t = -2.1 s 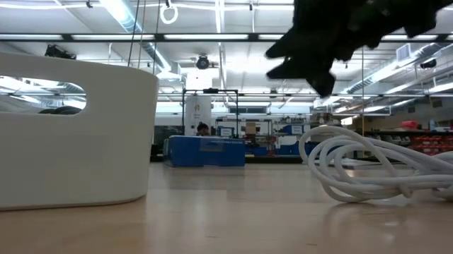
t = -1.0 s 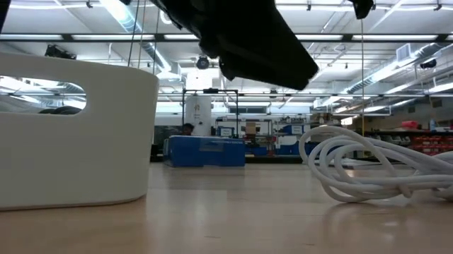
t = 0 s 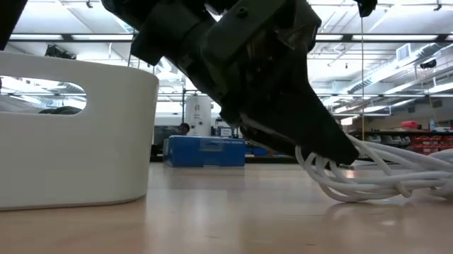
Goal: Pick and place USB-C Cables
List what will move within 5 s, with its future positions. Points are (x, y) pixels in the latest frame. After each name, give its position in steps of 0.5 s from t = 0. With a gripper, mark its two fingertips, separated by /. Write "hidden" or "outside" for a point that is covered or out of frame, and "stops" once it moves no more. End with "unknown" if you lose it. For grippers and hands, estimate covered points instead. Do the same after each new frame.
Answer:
coiled white USB-C cable: (382, 171) (316, 97) (232, 43) (100, 69) (83, 85) (86, 87) (71, 67) (69, 71) (81, 91) (90, 110) (91, 122)
white plastic basket: (75, 133) (75, 133) (75, 133) (75, 133) (75, 133) (74, 133) (74, 133) (74, 133) (82, 130) (87, 128) (87, 128)
robot's left gripper: (338, 162)/(355, 153) (328, 122)/(329, 121) (158, 23)/(156, 21) (75, 42)/(73, 42) (83, 64)/(80, 64) (87, 67)/(85, 67) (86, 33)/(84, 33) (77, 39)/(75, 39) (83, 69)/(81, 69) (97, 116)/(83, 116) (128, 112)/(98, 113)
robot's right gripper: outside outside outside outside outside outside outside outside/(320, 2) outside stops

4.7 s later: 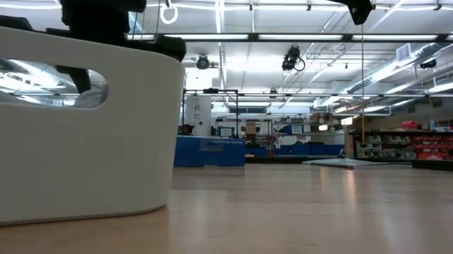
coiled white USB-C cable: (91, 116) (91, 126) stops
robot's left gripper: (112, 122)/(94, 123) (140, 101)/(103, 102) (150, 97)/(126, 98) (142, 77)/(129, 78) (127, 80)/(127, 80) (149, 46)/(149, 46) (146, 41)/(146, 41) (135, 55)/(135, 55) (119, 51)/(119, 51) (115, 55)/(115, 54) (120, 61)/(120, 61)
robot's right gripper: outside outside outside outside outside outside (362, 16)/(353, 28) (363, 33)/(354, 43) (352, 49)/(350, 52) stops

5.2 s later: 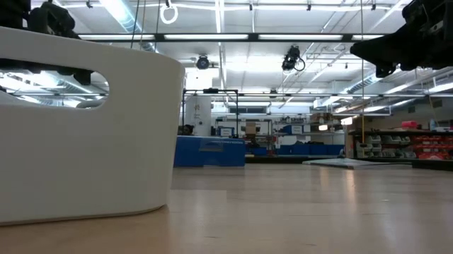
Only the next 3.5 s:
robot's left gripper: (120, 59)/(120, 59) (120, 49)/(120, 48) stops

